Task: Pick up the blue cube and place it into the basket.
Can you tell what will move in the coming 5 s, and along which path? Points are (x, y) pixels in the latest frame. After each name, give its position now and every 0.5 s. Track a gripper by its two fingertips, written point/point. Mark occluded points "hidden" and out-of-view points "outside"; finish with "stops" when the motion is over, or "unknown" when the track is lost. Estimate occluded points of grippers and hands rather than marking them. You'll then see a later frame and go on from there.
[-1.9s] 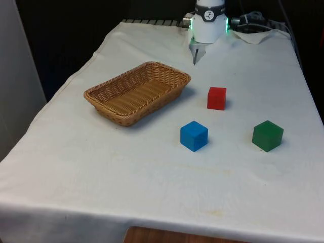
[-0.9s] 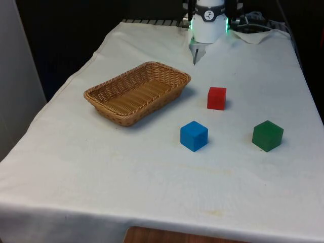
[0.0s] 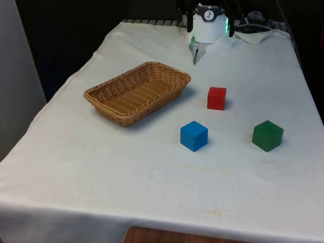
blue cube: (194, 136) (194, 136) (194, 136) (194, 136) (194, 136) (194, 136) (194, 136) (194, 136) (193, 136) (191, 129) (190, 114)
black two-finger gripper: (189, 32)/(231, 37) (188, 45)/(228, 54) (187, 61)/(225, 73) (187, 76)/(222, 91) (187, 90)/(220, 106) (184, 104)/(215, 121) (177, 115)/(206, 133) (173, 124)/(199, 142) (175, 133)/(196, 149) (176, 130)/(193, 143) (174, 116)/(192, 128)

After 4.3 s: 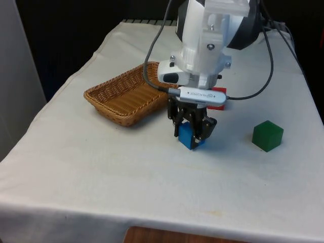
blue cube: (191, 135) (190, 120) (190, 106) (187, 91) (179, 79) (171, 67) (163, 59) (154, 57) (144, 59) (134, 61) (128, 67)
black two-finger gripper: (177, 136)/(193, 149) (175, 122)/(192, 134) (173, 107)/(191, 119) (171, 93)/(189, 104) (163, 82)/(182, 92) (155, 71)/(174, 80) (147, 62)/(165, 71) (139, 61)/(156, 69) (129, 62)/(146, 70) (120, 64)/(136, 72) (115, 70)/(131, 77)

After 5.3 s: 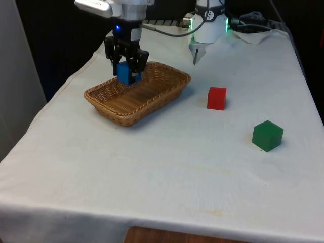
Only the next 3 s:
blue cube: (129, 73) (129, 84) (129, 93) stops
black two-finger gripper: (115, 75)/(131, 84) (115, 84)/(131, 92) (114, 89)/(133, 98) (112, 84)/(134, 95) (111, 71)/(135, 83) (110, 57)/(137, 68) (110, 49)/(138, 59)

